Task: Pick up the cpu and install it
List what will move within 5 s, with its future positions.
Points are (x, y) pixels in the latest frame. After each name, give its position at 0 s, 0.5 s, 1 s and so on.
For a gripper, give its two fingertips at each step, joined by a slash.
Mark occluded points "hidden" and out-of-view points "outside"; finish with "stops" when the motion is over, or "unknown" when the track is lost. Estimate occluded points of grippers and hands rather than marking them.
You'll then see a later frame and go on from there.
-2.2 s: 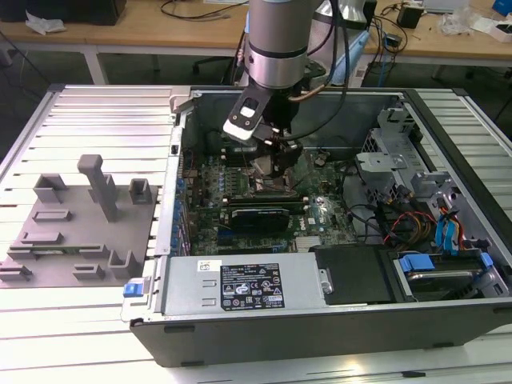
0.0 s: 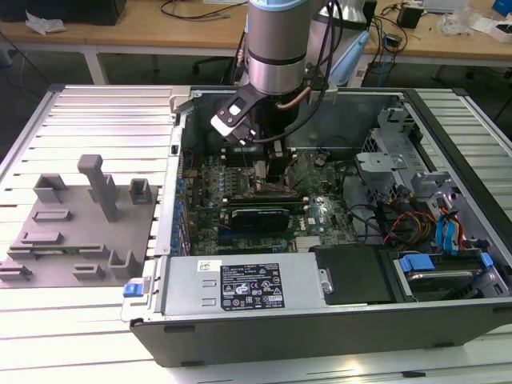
gripper: (271, 182)/(268, 164) (271, 183)/(267, 165) (271, 181)/(267, 163) (271, 183)/(267, 166) (270, 185)/(267, 168) (270, 188)/(267, 171) stops

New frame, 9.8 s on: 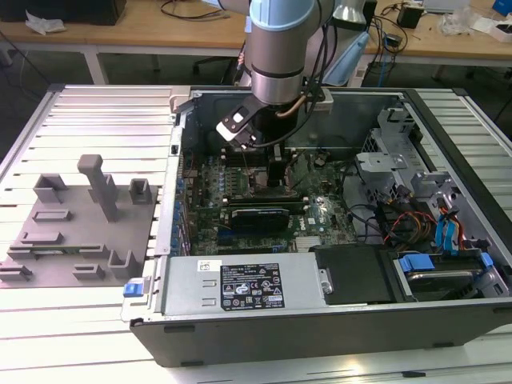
gripper: (272, 186)/(269, 167) (272, 185)/(270, 168) (271, 181)/(270, 173) (271, 177)/(271, 177) (270, 178)/(270, 178) (269, 181)/(269, 181) (269, 182)/(269, 182) (269, 182)/(269, 182) (270, 178)/(270, 178) (271, 173)/(271, 173) (271, 166)/(271, 166)

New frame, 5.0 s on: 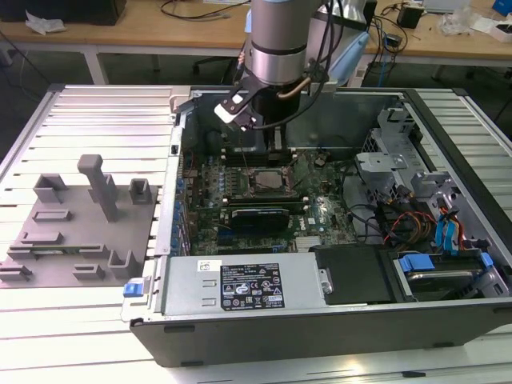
gripper: (271, 166)/(271, 166) (272, 159)/(272, 159) (273, 155)/(273, 155) (273, 154)/(273, 154) (273, 154)/(273, 153) (273, 154)/(273, 153) (275, 154)/(275, 153) (278, 154)/(278, 153) (283, 153)/(282, 153) (286, 153)/(286, 153) (289, 153)/(289, 153)

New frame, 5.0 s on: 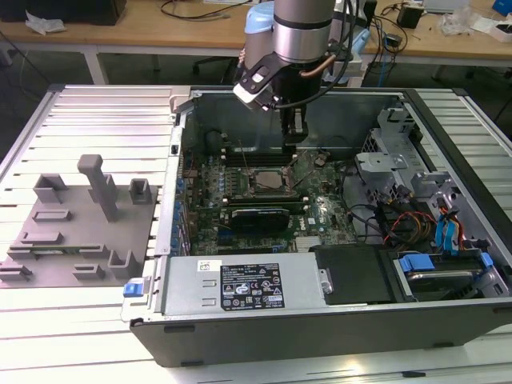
gripper: (289, 153)/(289, 153) (293, 153)/(293, 153) (296, 153)/(296, 153) (302, 153)/(302, 153) (309, 153)/(309, 153) (316, 153)/(316, 153) (321, 153)/(321, 153) stops

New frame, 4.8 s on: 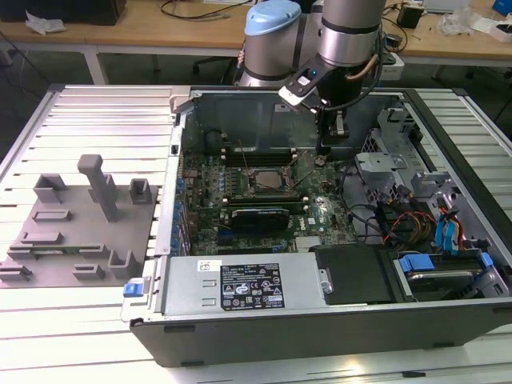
metal CPU socket retention plate: (301, 170) (301, 170) (301, 170) (301, 170) (301, 170) (301, 170) (298, 169) (292, 169) (285, 172) (278, 177) (270, 181)
gripper: (322, 154)/(322, 154) (322, 155)/(322, 155) (321, 156)/(321, 156) (321, 160)/(321, 160) (319, 164)/(319, 164) (318, 166)/(318, 166) (318, 167)/(318, 167) (299, 167)/(299, 167) (295, 167)/(295, 167) (293, 167)/(293, 167) (290, 168)/(290, 168)

